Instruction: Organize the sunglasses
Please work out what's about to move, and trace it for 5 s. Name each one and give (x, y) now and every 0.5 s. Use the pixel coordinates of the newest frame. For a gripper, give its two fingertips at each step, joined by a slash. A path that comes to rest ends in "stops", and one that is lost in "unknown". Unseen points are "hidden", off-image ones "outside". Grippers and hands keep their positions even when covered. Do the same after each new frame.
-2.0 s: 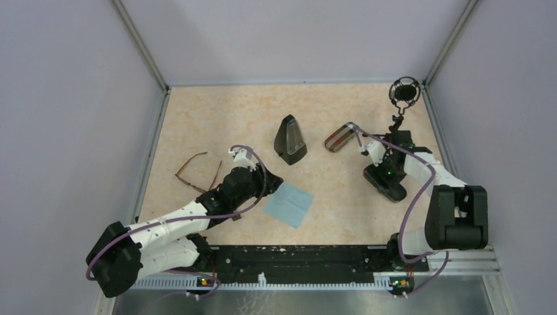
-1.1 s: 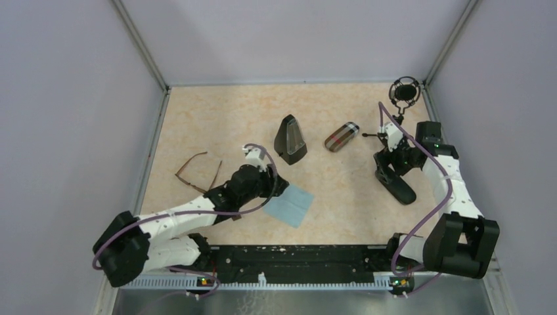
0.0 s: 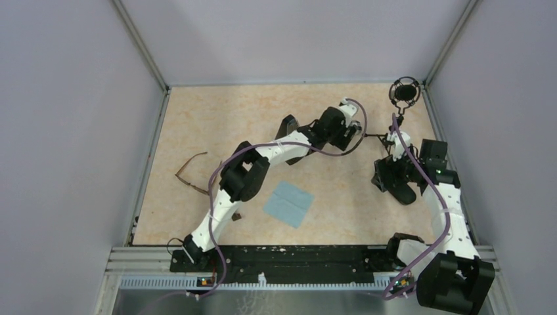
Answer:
plaid glasses case: (344, 137) (346, 133) (345, 131) (346, 131) (346, 131) (346, 131) (347, 132) (346, 144) (341, 165) (335, 178) (332, 185)
robot's left gripper: (332, 130)/(348, 141) (337, 120)/(353, 130) (333, 136)/(347, 145) (333, 148)/(347, 155) (318, 181)/(335, 189) (288, 200)/(306, 205) (285, 204)/(302, 210) (284, 204)/(303, 210) (288, 186)/(308, 193) (307, 179)/(320, 191) (315, 179)/(326, 190)
robot's right gripper: (373, 180)/(394, 169) (371, 181)/(391, 170) (370, 182)/(389, 171) (369, 182)/(387, 173) (350, 170)/(367, 159) (336, 133)/(356, 126) (338, 134)/(356, 128) (339, 141)/(352, 137) (333, 177)/(340, 169) (329, 187)/(331, 177) (329, 190)/(330, 179)

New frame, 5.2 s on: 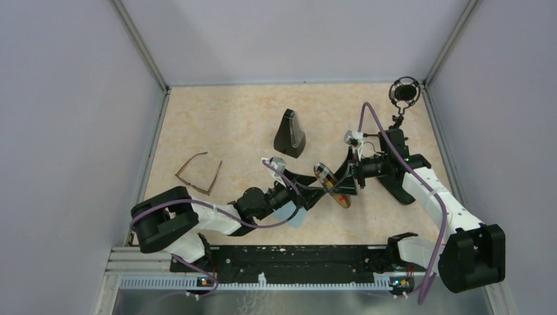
plaid glasses case: (332, 185) (335, 180) (336, 185) (337, 183) (325, 180) (316, 174) (314, 170) stops
robot's left gripper: (317, 178)/(327, 188) (320, 178)/(328, 184) (306, 185)/(317, 186) (299, 178)/(310, 180) (275, 163)/(291, 168) (265, 177)/(280, 182) (266, 180)/(282, 184) (265, 184)/(281, 189) (284, 205)/(289, 208) (295, 217)/(295, 217) (310, 225)/(310, 225)
robot's right gripper: (329, 190)/(330, 180) (330, 190)/(331, 179) (335, 188)/(334, 176) (334, 185)/(335, 176) (321, 176)/(323, 171) (310, 167)/(312, 165) (308, 165)/(312, 163) (308, 155)/(314, 149) (326, 153)/(339, 137) (347, 159)/(349, 157) (349, 156)/(354, 152)

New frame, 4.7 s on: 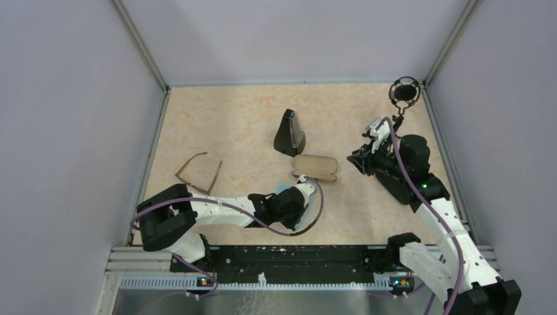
light blue cleaning cloth: (291, 205) (299, 213) (305, 220) (306, 220) (306, 220) (306, 220) (306, 220) (305, 221) (306, 220) (306, 217) (306, 212)
robot's left gripper: (299, 221)/(299, 221) (321, 232)/(321, 232) (318, 214)/(326, 221) (284, 189)/(292, 192) (292, 197)/(297, 198) (295, 199)/(295, 199) (294, 199)/(294, 199) (292, 200)/(292, 200) (292, 199)/(292, 199) (291, 197)/(291, 197) (291, 193)/(291, 193)
robot's right gripper: (348, 156)/(353, 152) (349, 156)/(354, 152) (344, 165)/(356, 155) (337, 180)/(343, 175) (335, 182)/(341, 177) (335, 183)/(340, 178) (325, 201)/(328, 198) (324, 206)/(328, 202) (323, 209)/(325, 206) (322, 200)/(322, 200) (322, 196)/(322, 196)

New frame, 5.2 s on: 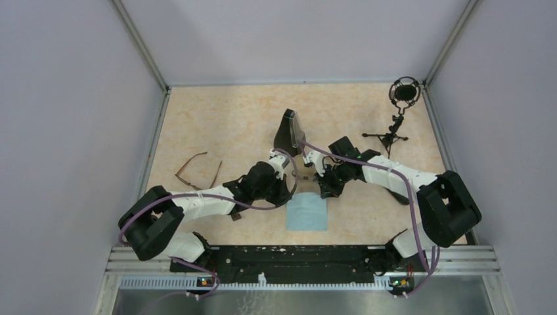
robot's left gripper: (291, 196)/(291, 196) (291, 204)/(291, 204) (291, 211)/(291, 211) (291, 214)/(291, 214) (292, 216)/(292, 216) (291, 218)/(294, 219) (283, 198)/(293, 203) (282, 204)/(290, 208) (288, 207)/(291, 209) stops
robot's right gripper: (322, 197)/(322, 196) (322, 208)/(322, 207) (324, 213)/(324, 213) (324, 216)/(324, 216) (324, 221)/(324, 220) (325, 225)/(325, 223) (325, 214)/(325, 209) (324, 217)/(325, 211) stops

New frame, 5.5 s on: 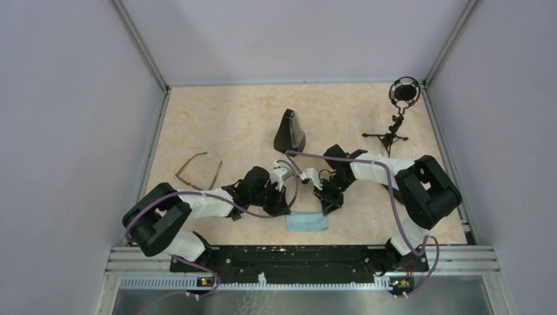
light blue cleaning cloth: (307, 222) (310, 208) (313, 191) (313, 181) (314, 178) stops
robot's left gripper: (290, 212)/(290, 212) (294, 199)/(294, 199) (300, 179)/(300, 179) (298, 167)/(298, 167) (299, 164)/(299, 164) (300, 166)/(300, 166) (300, 167)/(300, 167) (301, 168)/(301, 168) (287, 159)/(296, 161) (218, 167)/(239, 164) (209, 183)/(226, 182)
robot's right gripper: (324, 214)/(324, 214) (328, 203)/(328, 202) (331, 185)/(331, 185) (330, 176)/(330, 176) (331, 173)/(331, 173) (331, 174)/(331, 174) (331, 173)/(331, 173) (330, 172)/(331, 171) (330, 164)/(333, 160) (330, 165)/(335, 157) (329, 170)/(333, 161)

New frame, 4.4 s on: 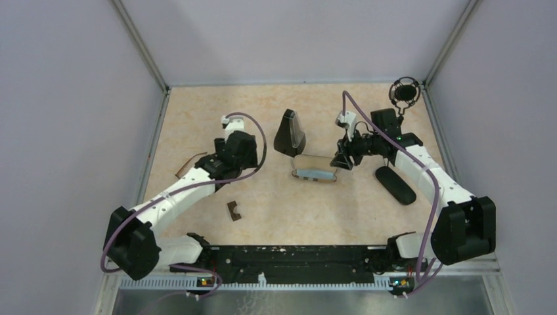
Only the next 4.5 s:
brown sunglasses: (198, 174) (199, 174) (205, 179) (252, 193) (284, 210) (285, 214) (286, 214) (288, 219) (298, 219) (306, 217)
robot's left gripper: (229, 158)/(250, 156) (209, 183)/(228, 182) (221, 185)/(221, 185) (278, 193)/(278, 193) (287, 222)/(296, 228) (256, 216)/(271, 216) (255, 210)/(267, 207) (268, 210)/(268, 210) (283, 201)/(283, 201) (290, 198)/(290, 198)
robot's right gripper: (331, 163)/(335, 155) (330, 169)/(334, 161) (330, 171)/(333, 164) (345, 164)/(349, 158) (352, 165)/(356, 160) (350, 164)/(354, 160) (349, 168)/(353, 164) (349, 170)/(352, 166) (319, 192)/(320, 190) (301, 218)/(301, 217)

